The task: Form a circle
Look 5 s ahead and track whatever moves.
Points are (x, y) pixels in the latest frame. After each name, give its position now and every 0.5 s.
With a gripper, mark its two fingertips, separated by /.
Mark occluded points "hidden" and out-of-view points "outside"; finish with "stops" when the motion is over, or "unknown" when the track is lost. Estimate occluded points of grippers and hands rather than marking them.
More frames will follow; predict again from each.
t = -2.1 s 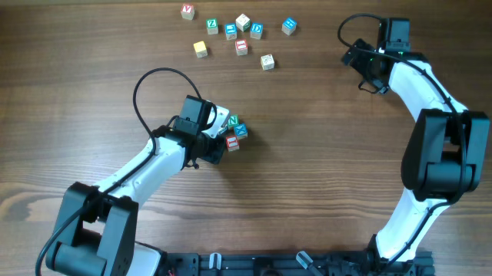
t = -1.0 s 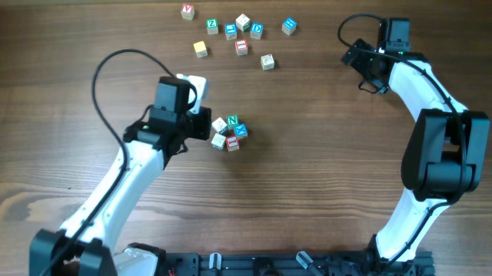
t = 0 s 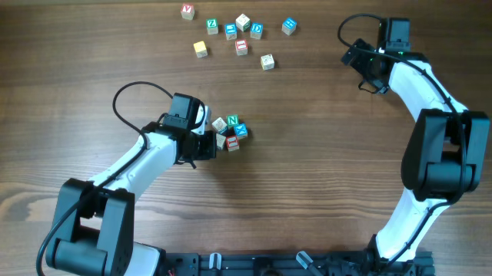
robot's left gripper: (212, 149)/(212, 149) (212, 148)/(212, 148) (212, 146)/(212, 146) (210, 145)/(211, 145) (199, 142)/(199, 142) (164, 133)/(164, 133) (141, 146)/(172, 131) (141, 146)/(172, 131) (129, 127)/(163, 110) (105, 111)/(143, 93) (109, 117)/(147, 99)

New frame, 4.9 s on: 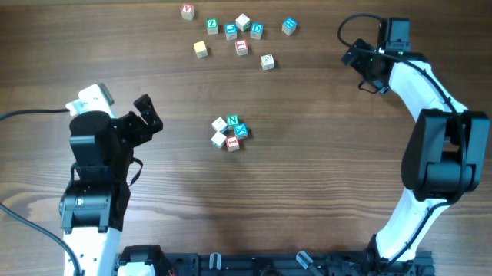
robot's left gripper: (109, 116)/(147, 98) (87, 92)/(128, 79) (98, 128)/(137, 119) (91, 138)/(132, 133) (110, 137)/(149, 134) (128, 149)/(163, 141) (128, 151)/(162, 142) stops
robot's right gripper: (349, 56)/(375, 77) (349, 56)/(375, 77) (349, 56)/(375, 77) (349, 56)/(375, 77) (349, 56)/(375, 77) (349, 56)/(375, 77) (349, 56)/(375, 77) (349, 56)/(375, 77) (349, 56)/(375, 77) (349, 56)/(375, 77) (361, 29)/(388, 52)

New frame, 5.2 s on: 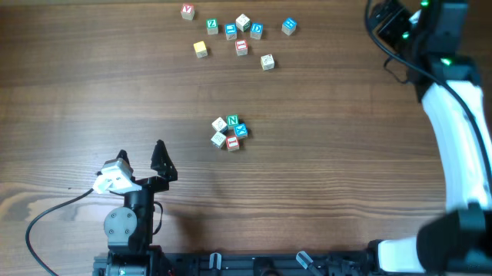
robot's right gripper: (380, 3)/(410, 29) (386, 2)/(417, 28) outside/(414, 15) (375, 67)/(403, 86) (367, 114)/(395, 130) (362, 131)/(389, 145) (356, 145)/(382, 161) (363, 138)/(390, 150) (371, 135)/(398, 144) stops

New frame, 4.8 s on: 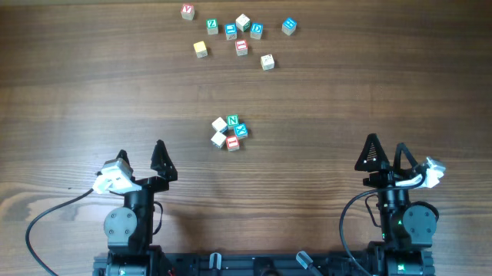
robot's right gripper: (372, 134)/(399, 143) (370, 135)/(397, 143) (365, 135)/(392, 142) (365, 135)/(392, 142) (363, 136)/(395, 141) (357, 140)/(401, 138) stops

